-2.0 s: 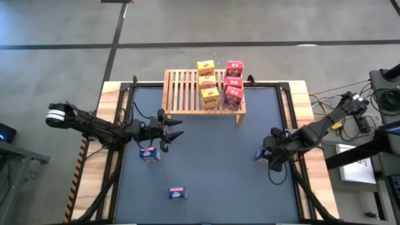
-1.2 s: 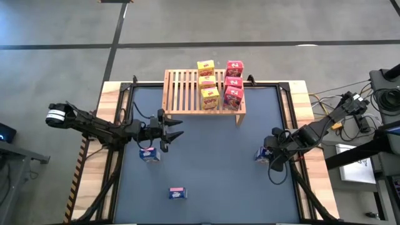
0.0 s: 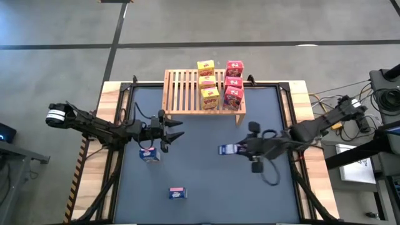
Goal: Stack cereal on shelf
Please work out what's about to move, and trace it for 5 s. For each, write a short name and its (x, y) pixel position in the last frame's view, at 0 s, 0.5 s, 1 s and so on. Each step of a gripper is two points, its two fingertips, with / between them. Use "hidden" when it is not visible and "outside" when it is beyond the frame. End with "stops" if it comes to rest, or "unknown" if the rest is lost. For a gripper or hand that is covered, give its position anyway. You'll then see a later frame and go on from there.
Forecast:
blue cereal box: (229, 149) (209, 146) (207, 140) (208, 141) (207, 141) (206, 142) (192, 123) (176, 98) (172, 77) (176, 70) (178, 70)
robot's left gripper: (183, 123)/(184, 132) (186, 131)/(186, 140) (202, 134)/(202, 146) (204, 136)/(204, 150) (204, 137)/(204, 147) (204, 138)/(204, 145) (197, 135)/(197, 142) (171, 100)/(172, 108) (165, 73)/(166, 78) (176, 70)/(177, 75) (175, 69)/(176, 74)
robot's right gripper: (237, 152)/(236, 145) (209, 149)/(209, 142) (204, 143)/(205, 137) (205, 144)/(205, 138) (202, 145)/(202, 138) (202, 148)/(202, 138) (224, 156)/(224, 141) (237, 155)/(237, 140) (242, 151)/(243, 137) stops

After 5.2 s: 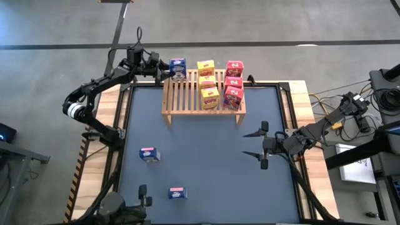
robot's left gripper: (175, 69)/(176, 74) (172, 68)/(174, 74) (153, 86)/(155, 93) (143, 121)/(145, 128) (152, 147)/(153, 155) (149, 152)/(151, 161) (147, 148)/(150, 161) (147, 147)/(149, 158) (146, 149)/(148, 159) stops

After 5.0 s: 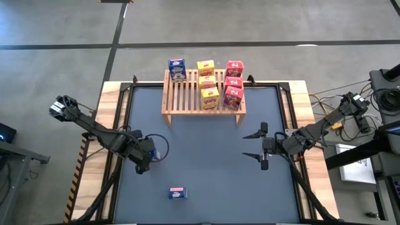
blue cereal box: (149, 154) (156, 131) (162, 108) (172, 89) (179, 81) (178, 82) stops
robot's left gripper: (147, 151)/(148, 158) (149, 143)/(151, 150) (156, 102)/(157, 109) (167, 83)/(167, 89) (177, 75)/(177, 81) (176, 75)/(177, 82) (174, 81)/(174, 86) (173, 78)/(175, 88) (161, 70)/(164, 81) (149, 112)/(152, 122) (169, 159)/(167, 169)

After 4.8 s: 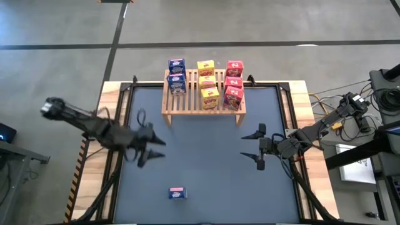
blue cereal box: (177, 193) (177, 193) (177, 193) (177, 193) (177, 192) (178, 192) (180, 188) (185, 168) (180, 140) (176, 127) (172, 114)
robot's left gripper: (166, 144)/(165, 153) (176, 177)/(174, 188) (179, 186)/(178, 199) (175, 186)/(175, 201) (173, 187)/(173, 201) (176, 190)/(175, 200) (178, 189)/(177, 197) (187, 166)/(186, 174) (178, 136)/(179, 144) (174, 124)/(175, 133) (169, 112)/(171, 119)

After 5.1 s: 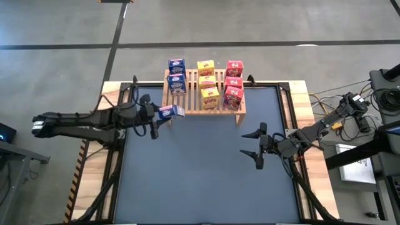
blue cereal box: (171, 112) (171, 104) (173, 103) (174, 101) stops
robot's left gripper: (169, 110)/(171, 117) (169, 102)/(171, 109) (172, 96)/(173, 102) (173, 97)/(174, 104) (168, 96)/(170, 105) (157, 101)/(158, 110) (154, 118)/(153, 122) (154, 122)/(154, 122) (156, 123)/(156, 123) (158, 125)/(158, 125) (158, 125)/(158, 125)
robot's right gripper: (240, 150)/(241, 137) (240, 150)/(241, 137) (240, 150)/(241, 137) (240, 150)/(242, 137) (240, 150)/(242, 137) (240, 150)/(241, 137) (249, 142)/(251, 129) (257, 139)/(258, 128) (256, 138)/(256, 134) (255, 135)/(255, 135) (253, 134)/(253, 134)

